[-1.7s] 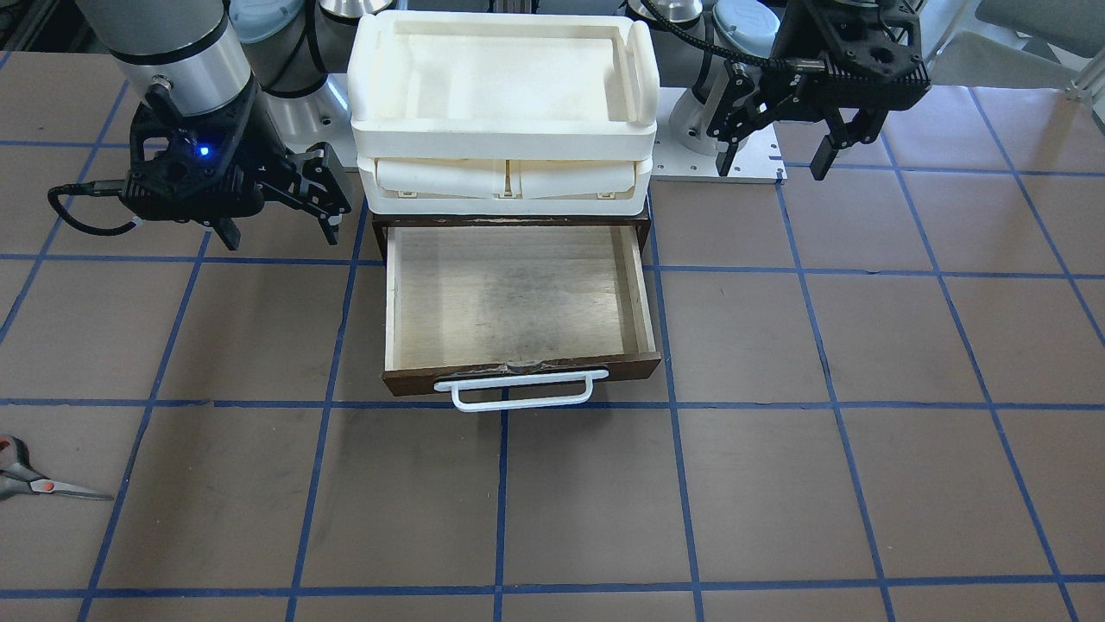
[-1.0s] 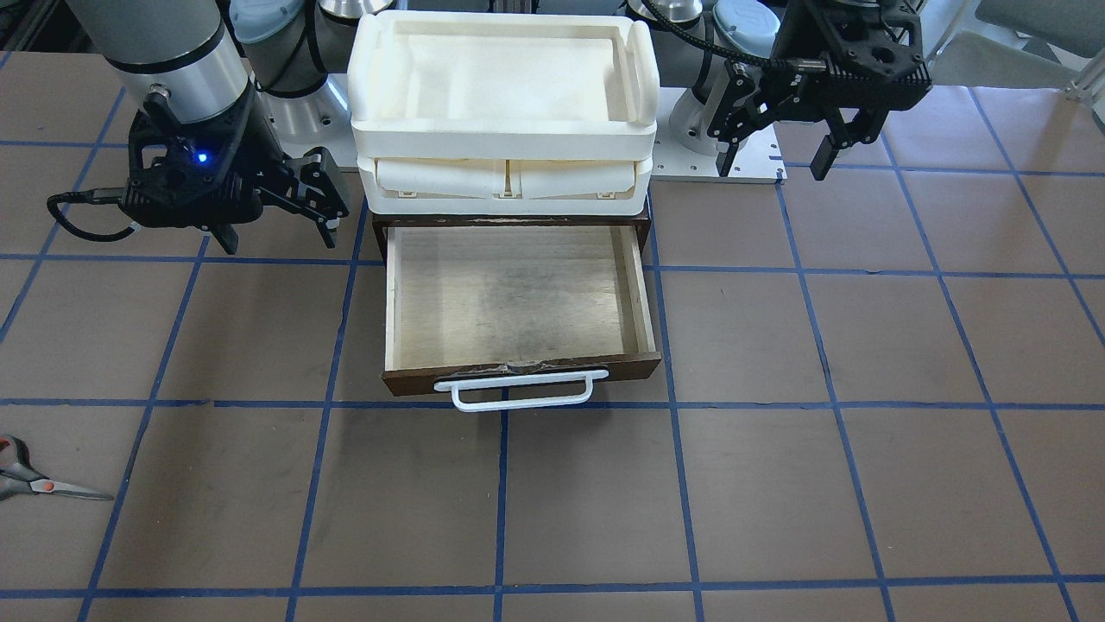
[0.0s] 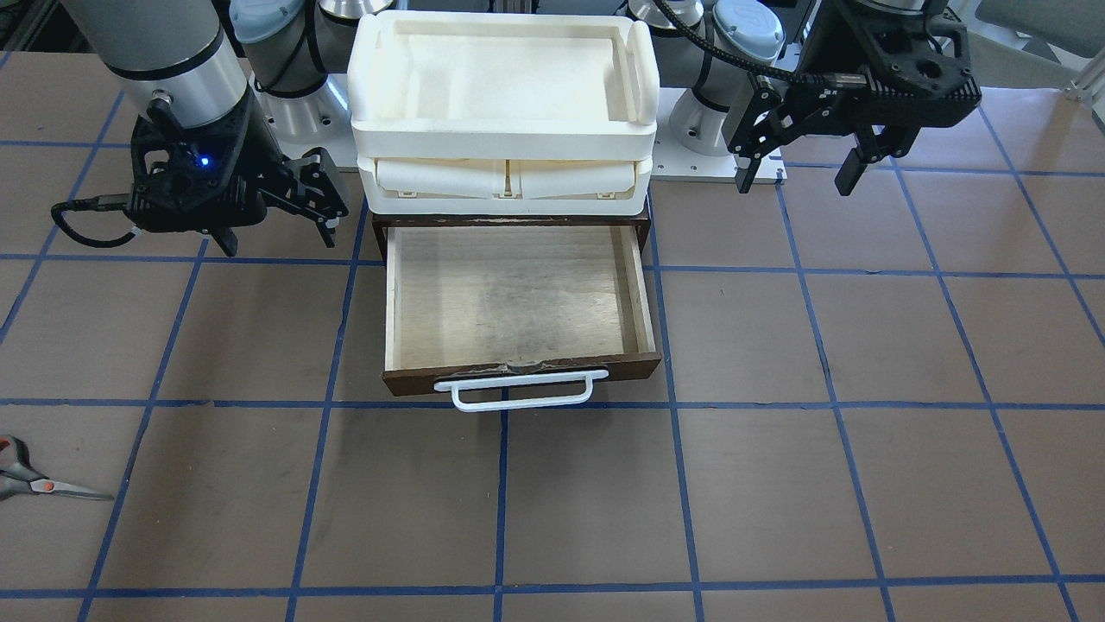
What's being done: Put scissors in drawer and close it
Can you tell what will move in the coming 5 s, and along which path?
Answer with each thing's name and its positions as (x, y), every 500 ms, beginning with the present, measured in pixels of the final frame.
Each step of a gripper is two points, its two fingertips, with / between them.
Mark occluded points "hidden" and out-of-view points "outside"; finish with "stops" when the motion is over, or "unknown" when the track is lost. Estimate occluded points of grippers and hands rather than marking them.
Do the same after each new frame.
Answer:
scissors with orange-grey handles: (24, 479) (24, 479) (24, 479) (24, 479) (24, 479) (24, 479) (24, 479) (21, 475) (16, 470) (74, 436) (200, 392)
robot's right gripper: (332, 242)/(246, 253) (223, 278)/(142, 314) (106, 363)/(35, 417) (90, 399)/(39, 460) (83, 410)/(46, 473) (80, 425)/(49, 488) (89, 427)/(64, 481) (85, 447)/(74, 471) (72, 440)/(59, 465) (108, 417)/(93, 445) (227, 378)/(213, 407)

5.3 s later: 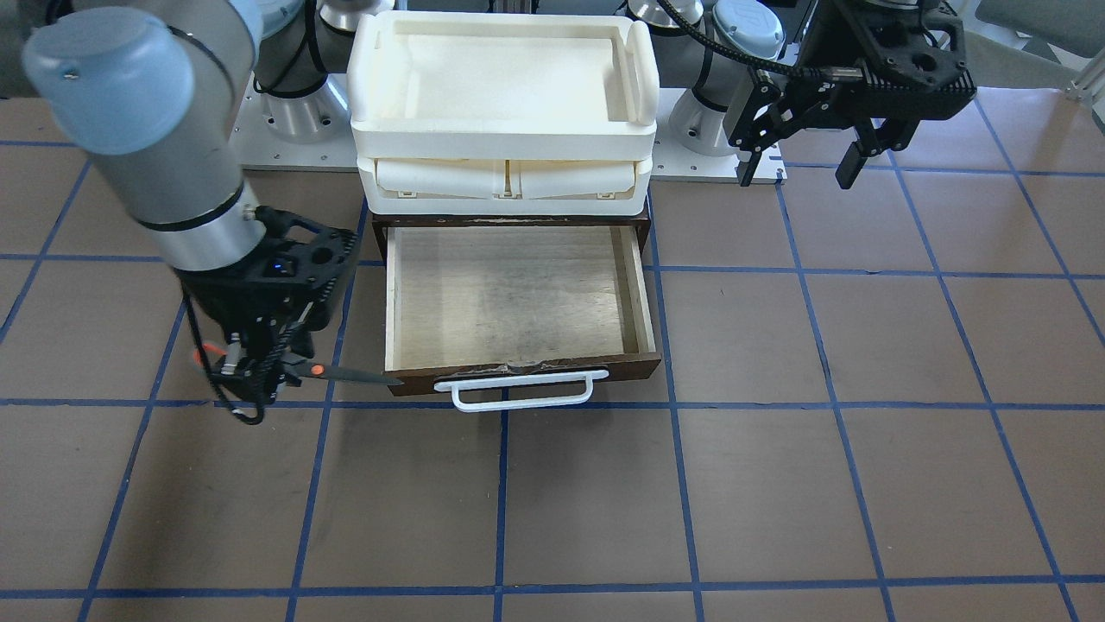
scissors with orange-grey handles: (295, 366) (369, 341) (443, 317) (501, 300) (501, 312) (501, 321) stops
robot's left gripper: (840, 179)/(746, 180) (840, 179)/(746, 180) (840, 179)/(746, 180) (840, 179)/(746, 180) (840, 179)/(746, 180) (840, 178)/(746, 179) (840, 179)/(746, 180) (817, 190)/(729, 190) (794, 236)/(712, 237) (759, 297)/(683, 305) (698, 355)/(622, 372)
robot's right gripper: (319, 354)/(306, 382) (447, 302)/(440, 328) (490, 281)/(486, 305) (519, 277)/(516, 301) (521, 281)/(518, 304) (527, 271)/(519, 318) (416, 263)/(381, 335) (314, 250)/(240, 309) (296, 267)/(205, 293) (296, 261)/(205, 263) (299, 269)/(210, 268)

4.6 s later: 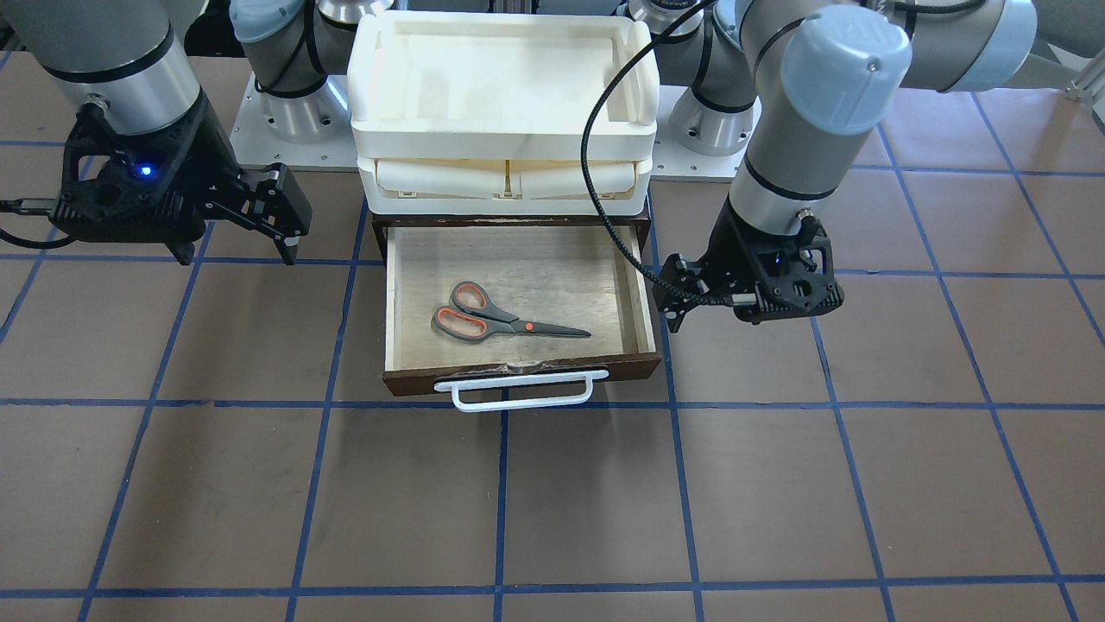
robot's left gripper: (750, 307)/(675, 317) (690, 364)/(614, 382) (646, 409)/(571, 428) (613, 437)/(542, 458) (576, 442)/(508, 461) (558, 433)/(493, 449) (557, 409)/(494, 418) (553, 409)/(491, 416) (553, 407)/(492, 413) (554, 398)/(491, 406) (553, 389)/(490, 398)
robot's right gripper: (297, 262)/(207, 263) (299, 271)/(210, 271) (291, 287)/(202, 286) (294, 281)/(207, 280) stops

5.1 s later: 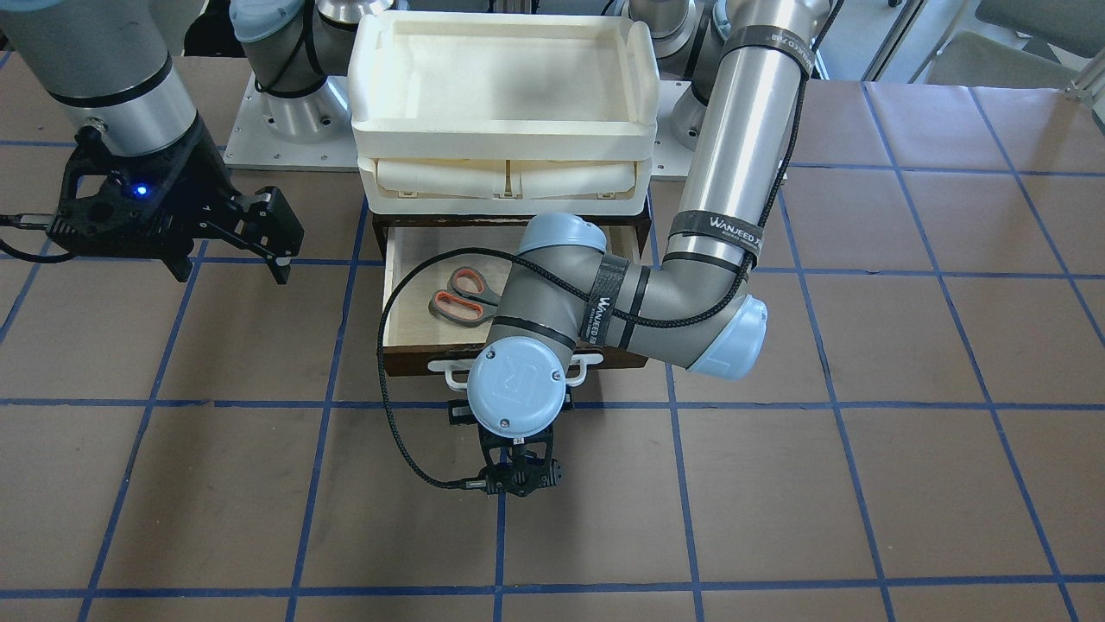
scissors with orange-grey handles: (497, 306) (498, 289) (499, 273) hidden hidden hidden hidden hidden hidden hidden hidden
wooden drawer with white handle: (514, 295) (514, 284) (513, 272) (512, 261) (512, 250) (511, 240) (511, 233) stops
robot's left gripper: (553, 386)/(489, 395) (547, 369)/(484, 380) (543, 346)/(480, 358) (545, 321)/(482, 332) (542, 296)/(478, 306) (545, 283)/(483, 296) (544, 271)/(483, 286) (542, 258)/(480, 274) (541, 252)/(479, 267) (542, 269)/(479, 284) (562, 280)/(494, 290)

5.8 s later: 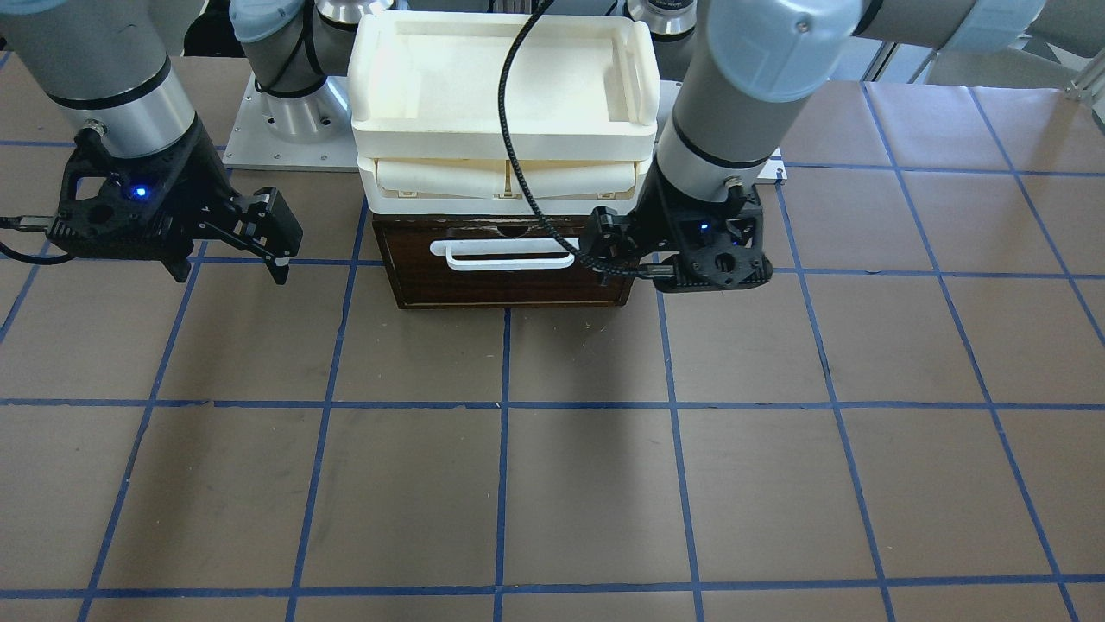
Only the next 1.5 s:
robot's left gripper: (692, 264)/(610, 272) (785, 234)/(695, 242) (776, 185)/(691, 191) (777, 208)/(691, 209)

